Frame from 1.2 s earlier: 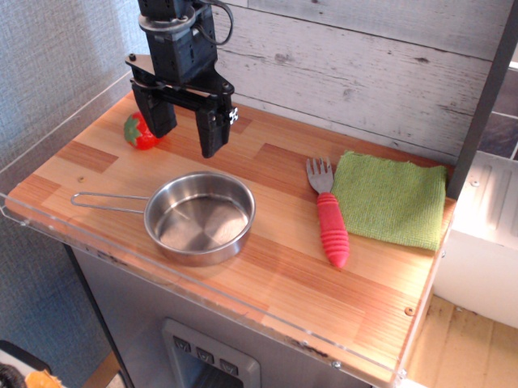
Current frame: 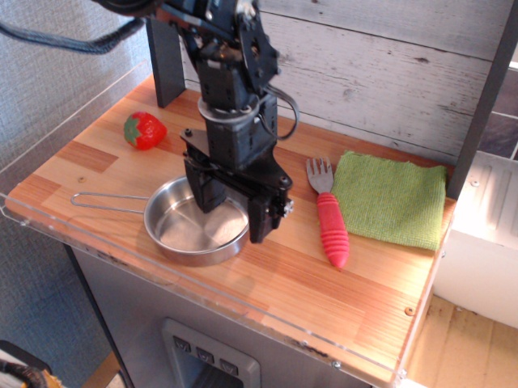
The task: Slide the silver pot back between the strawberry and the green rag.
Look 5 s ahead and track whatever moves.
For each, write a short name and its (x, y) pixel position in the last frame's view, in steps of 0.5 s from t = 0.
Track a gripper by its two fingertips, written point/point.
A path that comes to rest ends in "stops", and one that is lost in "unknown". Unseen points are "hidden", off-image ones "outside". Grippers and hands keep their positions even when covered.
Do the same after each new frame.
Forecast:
silver pot: (198, 218) (198, 218) (198, 218) (195, 221) (214, 211) (237, 182) (248, 154) (246, 152) (243, 155) (239, 158) (236, 160)
red toy strawberry: (145, 130) (145, 130) (145, 130) (145, 130) (145, 130) (144, 129) (139, 124) (135, 120) (140, 121) (153, 125) (161, 128)
black robot gripper: (210, 209)/(257, 241) (212, 224)/(255, 251) (215, 239)/(253, 262) (224, 246)/(237, 257) (241, 227)/(251, 237) (263, 195)/(271, 205) (275, 171)/(283, 180) (268, 172)/(282, 186) (253, 172)/(278, 193) (228, 168)/(266, 195) (213, 166)/(259, 196)

